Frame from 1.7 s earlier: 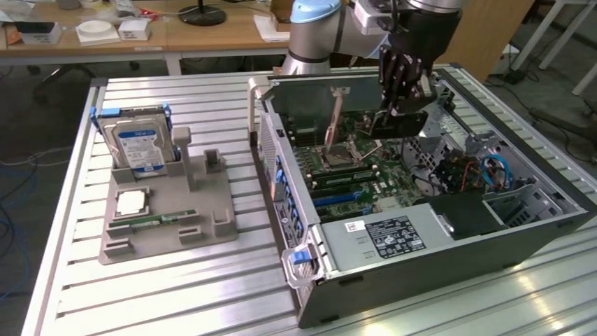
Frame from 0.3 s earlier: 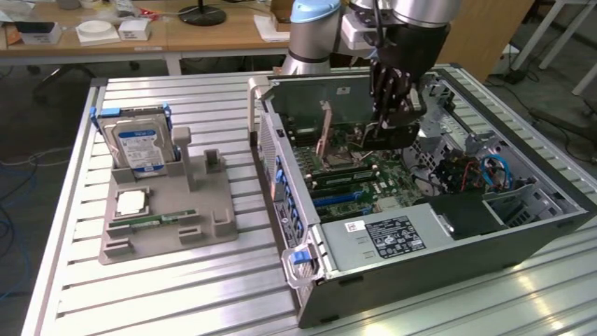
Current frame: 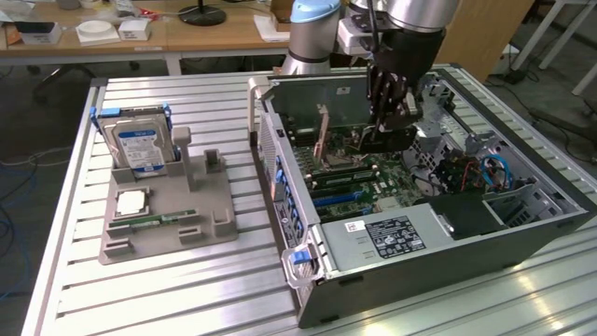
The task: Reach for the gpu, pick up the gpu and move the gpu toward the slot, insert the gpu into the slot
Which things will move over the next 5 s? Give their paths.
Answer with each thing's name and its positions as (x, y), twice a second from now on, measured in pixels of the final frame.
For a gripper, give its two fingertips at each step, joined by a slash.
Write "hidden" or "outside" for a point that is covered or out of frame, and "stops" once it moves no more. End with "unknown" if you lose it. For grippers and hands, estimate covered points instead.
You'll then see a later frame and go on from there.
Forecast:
black graphics card: (368, 139) (366, 144) (364, 149) (362, 152) (360, 155) (355, 160) (352, 164) (351, 167) (349, 170) (347, 172) (346, 174)
gripper: (373, 133)/(377, 140) (371, 138)/(374, 145) (369, 142)/(373, 148) (367, 146)/(370, 152) (365, 150)/(369, 157) (359, 154)/(363, 161) (356, 159)/(359, 166) (355, 163)/(358, 170) (352, 167)/(356, 173) (348, 170)/(352, 177) (346, 172)/(349, 179)

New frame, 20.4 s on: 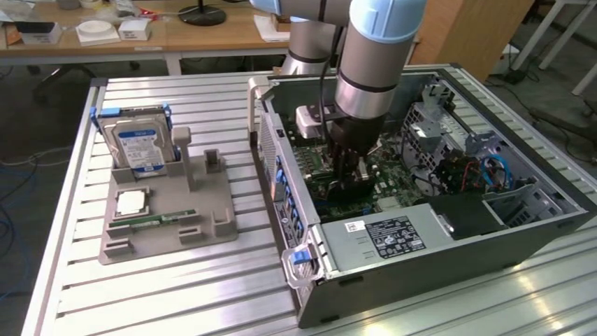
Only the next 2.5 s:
gripper: (337, 184)/(341, 194) (338, 180)/(342, 190) (339, 176)/(343, 186) (339, 175)/(343, 183) stops

